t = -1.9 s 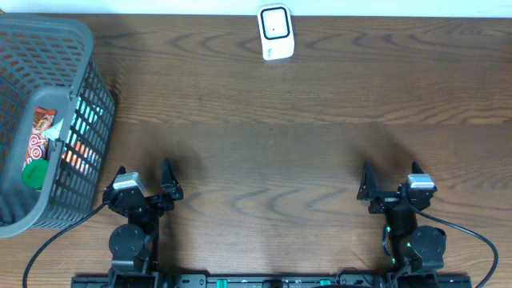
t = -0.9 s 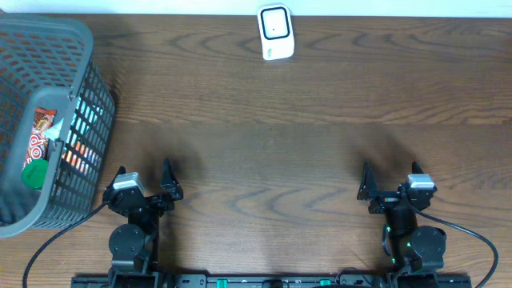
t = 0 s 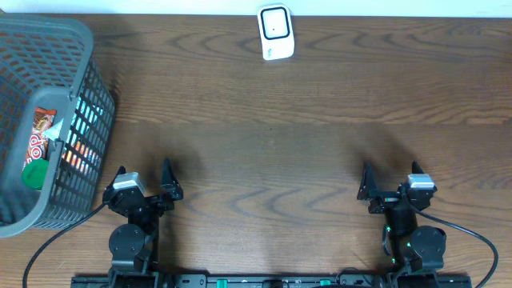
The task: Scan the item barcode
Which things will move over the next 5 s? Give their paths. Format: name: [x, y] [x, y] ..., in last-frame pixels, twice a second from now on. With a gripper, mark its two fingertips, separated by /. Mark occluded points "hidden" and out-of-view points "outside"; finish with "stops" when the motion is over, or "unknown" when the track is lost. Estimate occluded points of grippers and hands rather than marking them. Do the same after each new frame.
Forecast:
robot's left gripper: [124, 168]/[165, 160] [124, 168]/[165, 160] [124, 168]/[165, 160] [125, 168]/[166, 160] [142, 166]/[182, 165] [145, 159]/[186, 158] [158, 158]/[199, 161] [113, 106]/[164, 101] outside/[28, 111] outside/[15, 134] [9, 182]/[37, 147]

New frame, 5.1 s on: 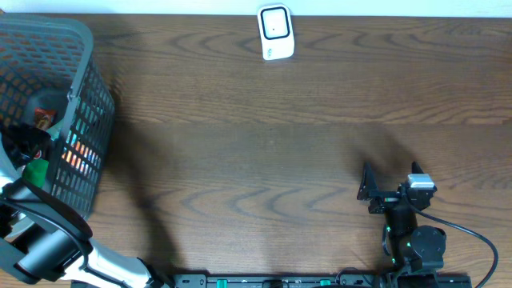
white jar with green lid: [38, 174] hidden hidden hidden hidden hidden [138, 50] [233, 103] [251, 132] [241, 132] [231, 132]
robot's left gripper: [13, 184]/[41, 150] [33, 197]/[58, 164] [36, 197]/[61, 165] [43, 194]/[60, 171] [37, 190]/[54, 167] outside/[6, 71] [137, 59]/[153, 42] [219, 109]/[243, 96] [244, 136]/[267, 143] [230, 128]/[250, 139] [218, 133]/[238, 143]

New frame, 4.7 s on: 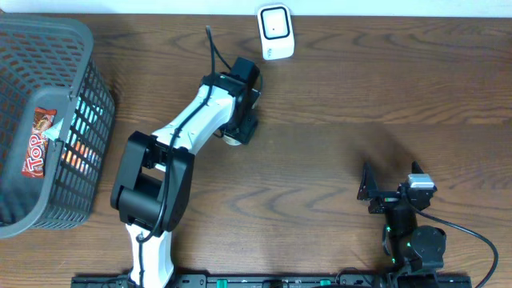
small orange box: [80, 157] [80, 157] [80, 157] [80, 157] [80, 157] [80, 157] [80, 157] [80, 157] [80, 157] [80, 159] [61, 145]
robot's left gripper: [222, 128]/[243, 138] [218, 133]/[239, 143] [214, 132]/[244, 147] [209, 119]/[242, 135] [120, 82]/[173, 82] outside/[5, 101] outside/[22, 116] [46, 166]/[67, 132] [65, 174]/[85, 142] [76, 166]/[90, 148] [61, 172]/[74, 154]

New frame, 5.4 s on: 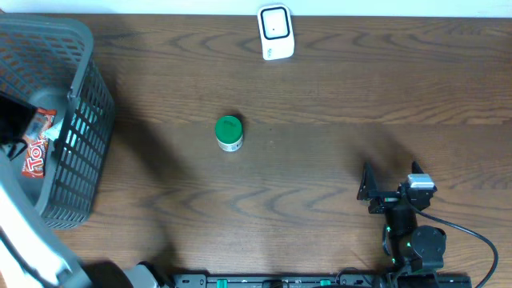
small orange box: [36, 126] [125, 123] [214, 120] [279, 123] [291, 137] [293, 141] stops
robot's left gripper: [14, 132]/[27, 108] [38, 92]/[53, 70] [210, 87]/[229, 72] [271, 122]/[283, 104] [283, 145]/[289, 126] [290, 159]/[296, 126] [288, 132]/[301, 96] [167, 31]/[206, 0] outside outside/[19, 99] [45, 159]/[63, 123]

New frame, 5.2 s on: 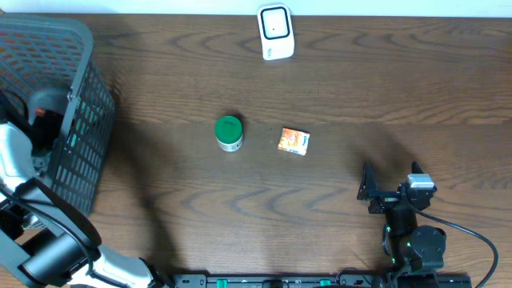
light teal wipes packet: [73, 124] [73, 124] [73, 121] [61, 108] [26, 84] [97, 73] [220, 89] [286, 117] [316, 137] [344, 153] [331, 152]
robot's left gripper: [55, 164]/[72, 129] [61, 155]/[75, 122] [70, 132]/[74, 122] [76, 137]/[77, 135] [6, 107]/[7, 105] [75, 85]/[76, 84] [209, 87]/[211, 86] [276, 115]/[278, 115] [290, 125]/[291, 124] [330, 144]/[331, 144] [316, 142]/[319, 143]

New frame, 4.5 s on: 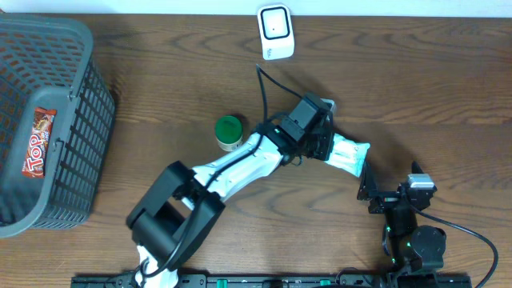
light teal wipes packet: [344, 153] [331, 152] [327, 148] stops
red TOP candy bar: [38, 142] [38, 142] [38, 142] [38, 142] hidden [38, 142] [38, 142] [38, 142] [35, 142] [99, 107] [163, 72]
robot's left gripper: [330, 144]/[331, 144] [316, 142]/[319, 143] [290, 131]/[323, 133] [247, 65]/[288, 71] [18, 113]/[55, 79] outside/[10, 118] [1, 163]/[39, 143] [6, 164]/[44, 147] [31, 159]/[33, 158] [22, 109]/[23, 108] [107, 68]/[107, 68]

